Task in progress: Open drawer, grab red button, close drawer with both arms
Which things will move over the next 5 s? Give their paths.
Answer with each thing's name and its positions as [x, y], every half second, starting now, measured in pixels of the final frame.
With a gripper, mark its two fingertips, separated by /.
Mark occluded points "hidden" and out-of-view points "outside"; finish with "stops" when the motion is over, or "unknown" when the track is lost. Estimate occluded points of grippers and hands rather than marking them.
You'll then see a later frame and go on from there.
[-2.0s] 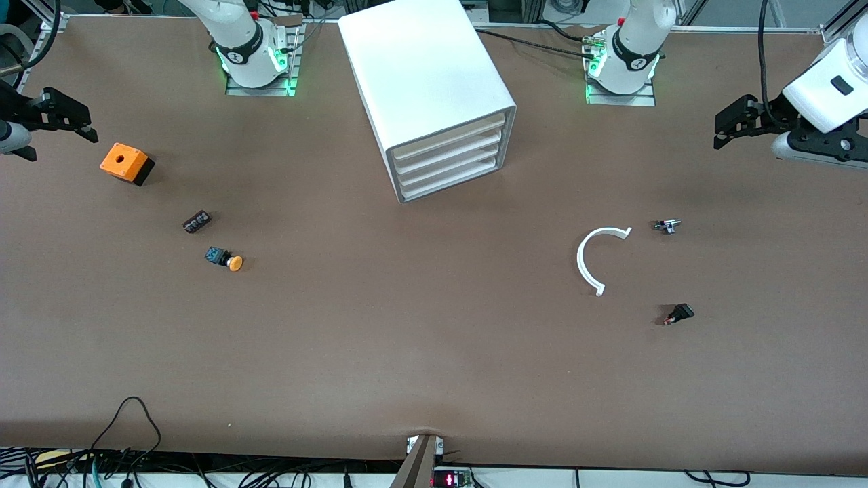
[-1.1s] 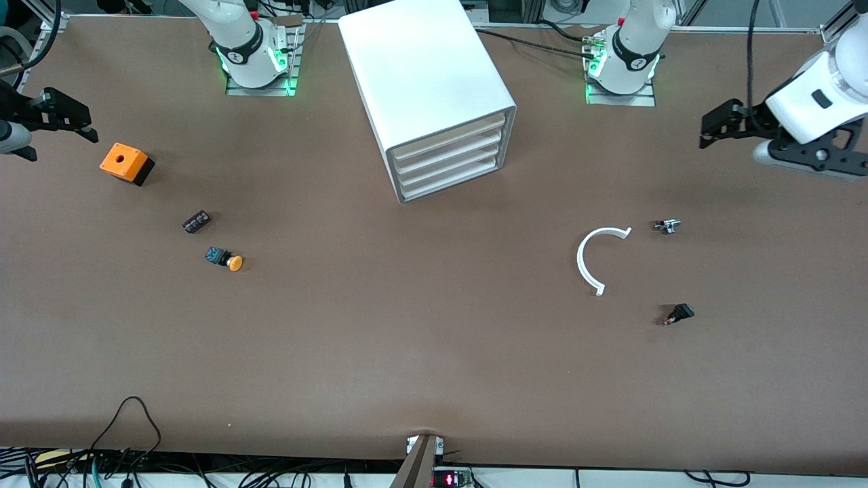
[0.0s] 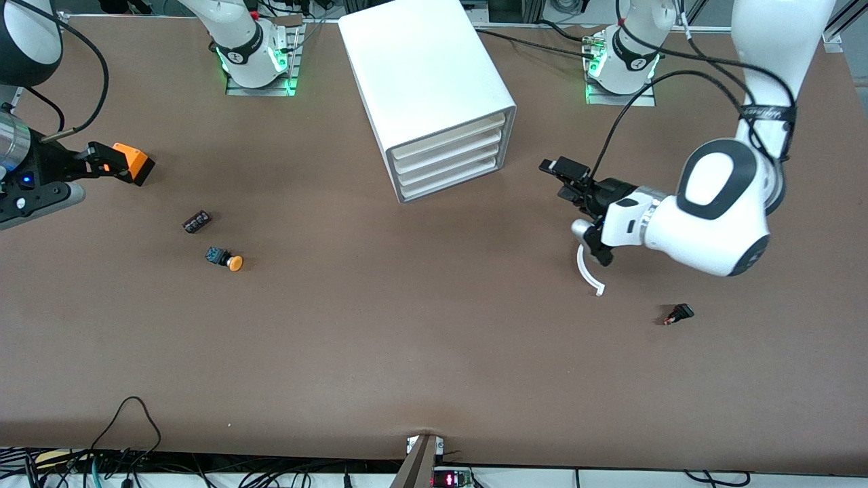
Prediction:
white drawer: [433, 92] [433, 92] [433, 92] [433, 92] [433, 92] [433, 92] [433, 92] [438, 109] [444, 130] [450, 151] [456, 163]
robot's left gripper: [541, 164]/[557, 189] [527, 165]/[530, 194] [503, 165]/[496, 192] [479, 157]/[477, 185] [471, 152]/[471, 171] [465, 141]/[466, 157] [465, 143]/[465, 147] [466, 146]/[466, 150] [469, 157]/[469, 161] [481, 185]/[481, 189] [492, 201]/[493, 205]
robot's right gripper: [77, 197]/[128, 179] [110, 218]/[156, 198] [148, 231]/[193, 206] [195, 245]/[234, 217] [239, 263]/[270, 227] [273, 261]/[302, 223] [273, 262]/[301, 224] [270, 263]/[299, 225] [265, 265]/[294, 227] [265, 265]/[294, 227] [276, 267]/[303, 229]

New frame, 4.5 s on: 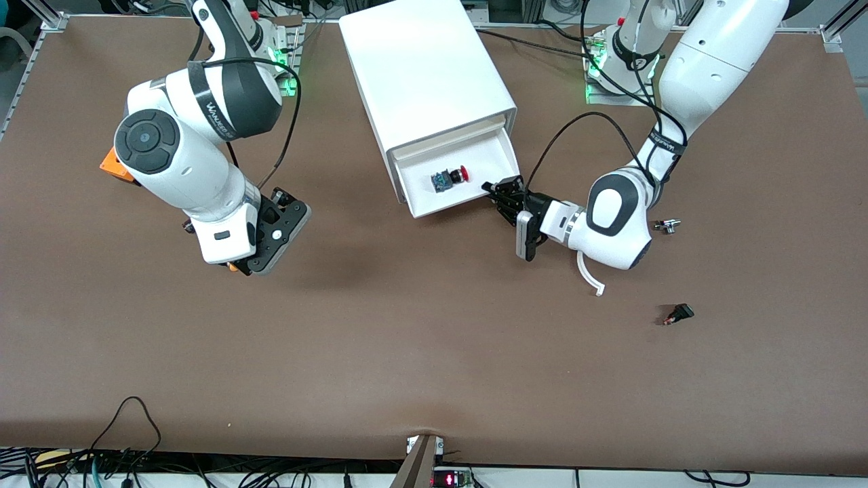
white drawer: [450, 152] [456, 163] [461, 174] stops
red push button: [449, 178] [455, 189] [461, 199] stops
robot's left gripper: [481, 185]/[482, 190] [493, 201]/[493, 205] [494, 205]/[495, 209] [498, 211]/[500, 224] [520, 211]/[530, 241] [542, 217]/[562, 247] [563, 221]/[591, 249] [561, 221]/[599, 244] [572, 231]/[615, 247] [575, 240]/[621, 251] [577, 246]/[624, 257]
robot's right gripper: [265, 265]/[295, 227] [277, 267]/[303, 229] [346, 253]/[357, 212] [407, 225]/[409, 186] [427, 212]/[425, 174] [440, 210]/[434, 174] [452, 219]/[443, 184] [453, 223]/[444, 191] [456, 217]/[449, 191] stops

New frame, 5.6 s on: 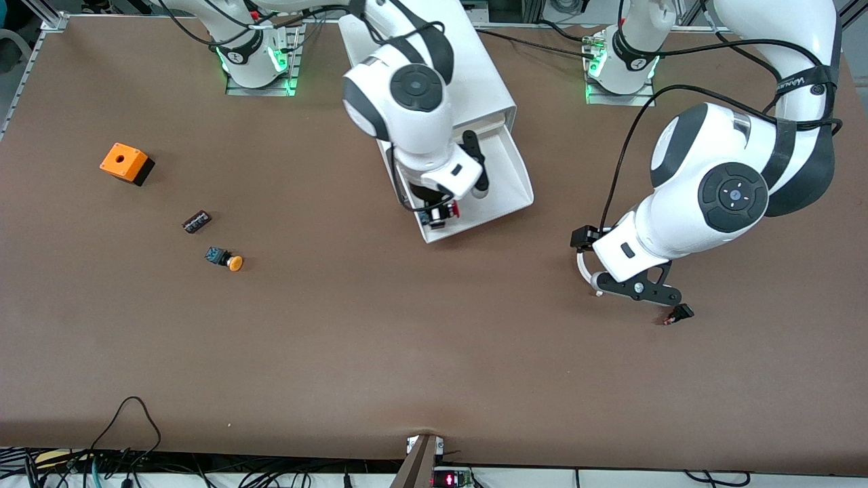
white drawer: [461, 176] [461, 176] [461, 176] [461, 176] [461, 176] [461, 176] [461, 176] [460, 173] [455, 163] [450, 151] [444, 135]
red push button: [441, 211] [365, 248] [307, 271] [286, 278] [279, 282] [281, 282] [291, 274] [292, 261] stops
robot's left gripper: [579, 248]/[625, 258] [572, 245]/[619, 247] [539, 249]/[582, 245] [523, 247]/[564, 243] [503, 251]/[541, 241] [494, 245]/[533, 236] [488, 243]/[525, 234] [475, 228]/[513, 220] [472, 218]/[508, 206] [464, 206]/[499, 194] [457, 193]/[492, 181]
robot's right gripper: [434, 226]/[431, 209] [363, 269]/[367, 250] [309, 288]/[323, 272] [283, 289]/[298, 274] [267, 295]/[278, 279] [270, 293]/[281, 277] [287, 289]/[297, 274] [282, 271]/[291, 257] [282, 263]/[292, 250] [280, 269]/[295, 248] [267, 282]/[290, 250]

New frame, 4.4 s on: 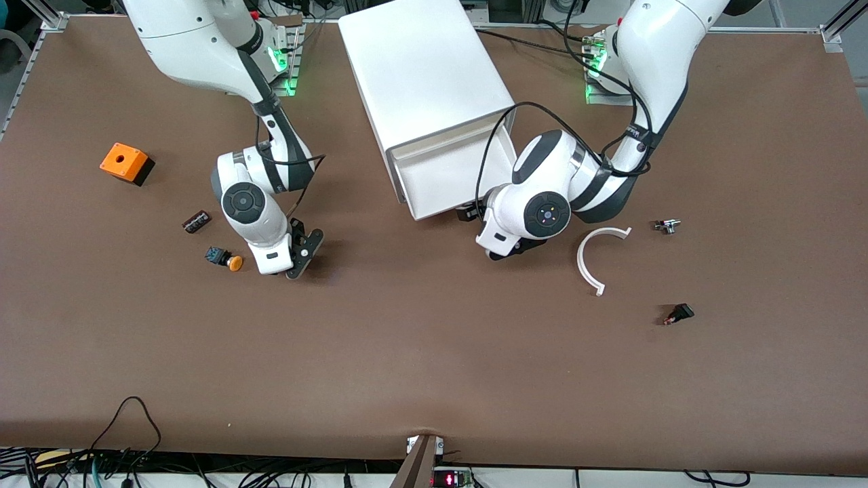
white drawer: [450, 153] [445, 137] [439, 120] [436, 108] [435, 105] [435, 104] [434, 100] [433, 96] stops
robot's left gripper: [464, 207]/[500, 195] [459, 195]/[493, 183] [446, 179]/[480, 166] [441, 170]/[475, 157] [441, 169]/[475, 155] [440, 168]/[474, 154] [445, 176]/[480, 161] [478, 195]/[517, 187] [534, 195]/[580, 198] [598, 150]/[653, 161] [699, 160]/[757, 166]
robot's right gripper: [281, 267]/[294, 248] [269, 283]/[292, 252] [257, 268]/[288, 234] [239, 245]/[280, 216] [145, 225]/[193, 202] [98, 192]/[150, 172] [56, 173]/[113, 156] [40, 165]/[99, 150] [21, 155]/[84, 139] [17, 151]/[80, 134] [18, 143]/[79, 127]

